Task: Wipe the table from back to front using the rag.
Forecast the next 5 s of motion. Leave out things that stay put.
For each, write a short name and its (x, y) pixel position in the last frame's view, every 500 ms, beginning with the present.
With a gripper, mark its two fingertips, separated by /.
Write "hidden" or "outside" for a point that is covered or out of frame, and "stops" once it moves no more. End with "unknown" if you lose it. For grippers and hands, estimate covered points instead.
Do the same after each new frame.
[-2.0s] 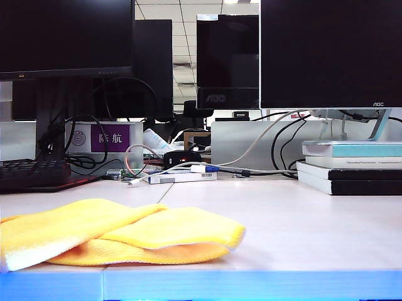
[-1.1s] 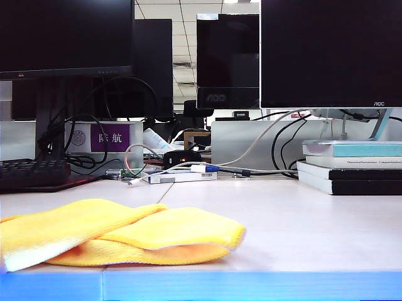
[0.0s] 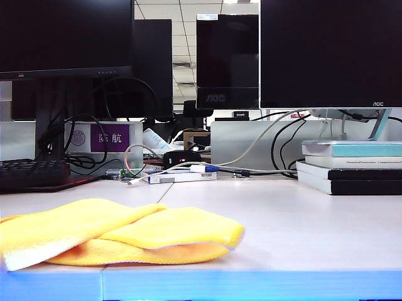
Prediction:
yellow rag: (119, 234) (119, 234) (119, 234) (120, 233) (126, 230) (136, 229) (157, 226) (176, 208) (178, 195) (189, 188) (198, 183)
robot's right gripper: outside (165, 48)/(168, 50) (84, 136)/(124, 147) (82, 234)/(122, 230) (130, 240)/(134, 239) (160, 241)/(164, 241) (170, 238)/(175, 239) (193, 223)/(197, 224) (193, 211)/(197, 211) (203, 200)/(206, 200) (204, 189)/(207, 189)

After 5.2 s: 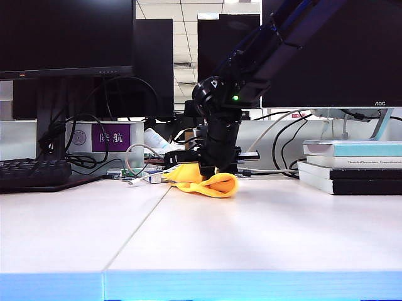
yellow rag: (202, 181) (199, 178) (196, 171) (194, 168) (196, 176) stops
robot's right gripper: (212, 187)/(215, 187) (206, 184)/(208, 184) (194, 159)/(218, 156) (189, 135)/(217, 134) (202, 86)/(203, 87) outside outside outside outside stops

